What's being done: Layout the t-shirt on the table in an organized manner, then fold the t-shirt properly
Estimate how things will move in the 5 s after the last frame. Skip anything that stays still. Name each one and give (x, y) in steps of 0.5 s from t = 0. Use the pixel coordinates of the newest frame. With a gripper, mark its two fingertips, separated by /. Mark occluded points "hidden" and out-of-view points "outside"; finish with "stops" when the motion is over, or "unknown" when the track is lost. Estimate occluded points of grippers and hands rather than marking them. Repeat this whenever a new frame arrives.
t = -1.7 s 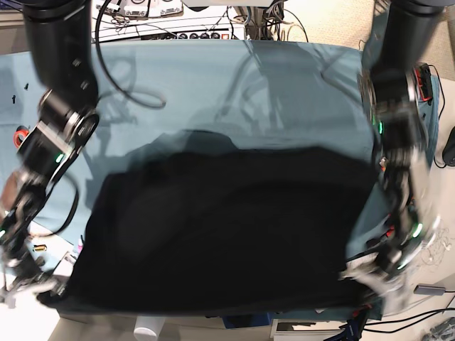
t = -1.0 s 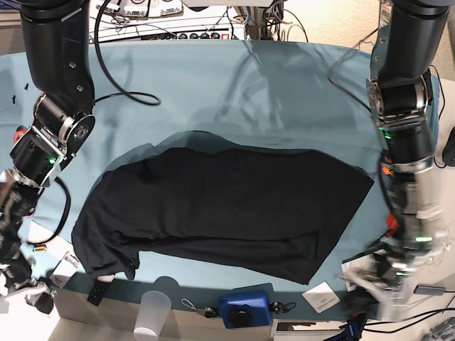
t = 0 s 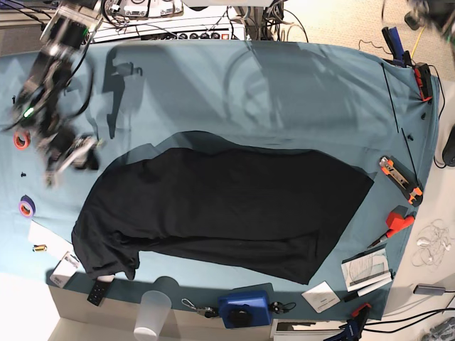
black t-shirt: (219, 210) (219, 210) (224, 218) (226, 223) (223, 222) stops
robot's right gripper: (104, 159)/(93, 159) (145, 169)/(134, 170) (120, 252)/(119, 252) (125, 260)/(124, 260) (145, 246)/(135, 245) (150, 206)/(139, 211) (168, 170)/(157, 179) (156, 175)/(155, 175) (150, 198)/(149, 198) (168, 151)/(155, 160) (159, 161)/(147, 170)

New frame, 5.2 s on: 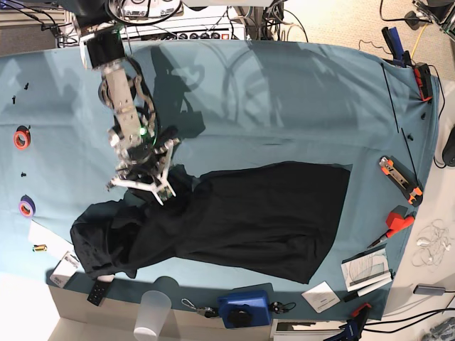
black t-shirt: (222, 222) (222, 222) (221, 220) (213, 210) (210, 205) (209, 204) (208, 204) (208, 200) (209, 183) (215, 157) (217, 154)
robot's left gripper: outside outside outside (413, 177)/(410, 176) (382, 184)/(363, 181) (358, 175)/(342, 177) (333, 179)/(319, 182) (328, 170)/(327, 170) (347, 142)/(346, 142) (378, 101)/(377, 101) (384, 103)/(383, 103)
robot's right gripper: (160, 168)/(147, 176) (150, 183)/(148, 184) (129, 161)/(127, 161) (92, 123)/(91, 123) (89, 118)/(88, 118) (88, 117)/(87, 117) (88, 117)/(87, 117) (87, 117)/(86, 117) (78, 88)/(77, 88) (83, 54)/(82, 55) (52, 90)/(51, 91)

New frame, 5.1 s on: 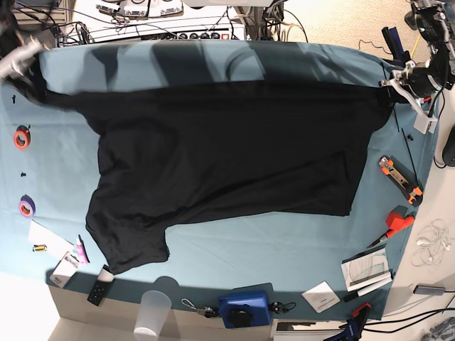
black t-shirt: (216, 157) (215, 152) (217, 169) (216, 163) (214, 157) (213, 154) (211, 161) (209, 168) (208, 172) stops
robot's left gripper: (387, 106)/(386, 106) (389, 108)/(389, 108) (400, 137)/(399, 137) (389, 118)/(388, 118) (379, 90)/(378, 90) (378, 96)/(377, 96) (380, 133)/(379, 133) (368, 165)/(367, 165) (381, 175)/(360, 170) (395, 175)/(373, 172) (388, 173)/(366, 168)
robot's right gripper: (46, 93)/(44, 93) (55, 76)/(54, 76) (78, 119)/(76, 119) (73, 123)/(72, 123) (55, 88)/(54, 88) (57, 91)/(55, 91) (68, 112)/(67, 112) (81, 159)/(79, 159) (92, 157)/(84, 158) (55, 189)/(47, 187) (66, 178)/(58, 178)

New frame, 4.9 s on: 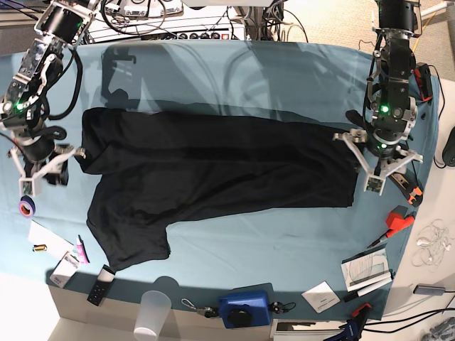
black t-shirt: (208, 172) (208, 172) (208, 172) (208, 172) (208, 172) (208, 172) (208, 172) (208, 172) (208, 172) (205, 169) (203, 149)
robot's left gripper: (384, 181)/(362, 176) (407, 149)/(382, 145) (386, 138)/(363, 135) outside/(444, 121) outside/(448, 123) (429, 130)/(408, 129) (379, 146)/(361, 149) (371, 144)/(359, 149) (358, 150)/(345, 156) (356, 144)/(355, 145) (363, 111)/(362, 112)
robot's right gripper: (68, 178)/(60, 178) (18, 157)/(11, 154) (37, 115)/(30, 113) (82, 106)/(77, 104) (100, 117)/(88, 115) (120, 125)/(108, 123) (111, 121)/(99, 119) (105, 120)/(91, 118) (105, 120)/(91, 118) (91, 117)/(89, 117) (75, 92)/(73, 92)

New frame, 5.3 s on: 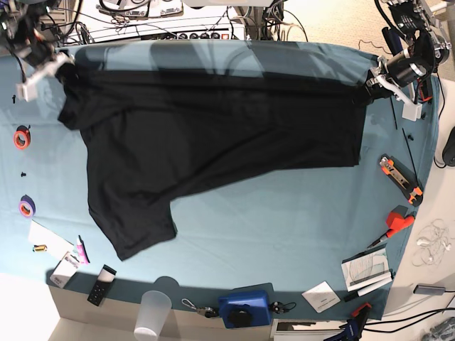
black t-shirt: (201, 137) (194, 127) (189, 124) (189, 124) (189, 124) (189, 124) (189, 124) (189, 124) (189, 124) (190, 124) (192, 128)
robot's left gripper: (362, 102)/(361, 103) (365, 96)/(364, 97) (379, 88)/(369, 90) (373, 131)/(355, 121) (302, 126)/(284, 111) (278, 140)/(260, 125) (270, 137)/(253, 121) (260, 134)/(243, 120) (257, 143)/(241, 131) (254, 135)/(247, 129) (263, 156)/(262, 155)
robot's right gripper: (77, 75)/(75, 74) (66, 65)/(64, 65) (70, 72)/(62, 72) (70, 79)/(63, 79) (70, 75)/(62, 75) (58, 68)/(50, 67) (14, 77)/(6, 74) (81, 119)/(73, 121) (145, 94)/(137, 99) (155, 86)/(147, 92) (154, 86)/(145, 91)

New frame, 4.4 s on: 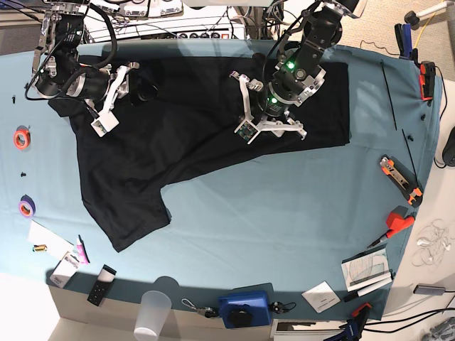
black t-shirt: (189, 124) (191, 127) (194, 131) (198, 138) (202, 145) stops
robot's left gripper: (258, 138)/(244, 127) (263, 146)/(262, 145) (269, 197)/(268, 196) (277, 241)/(276, 240) (306, 240)/(287, 229) (299, 176)/(286, 165) (297, 168)/(284, 157) (299, 164)/(299, 164) (311, 183)/(311, 183) (299, 162)/(280, 149) (288, 154)/(288, 153)

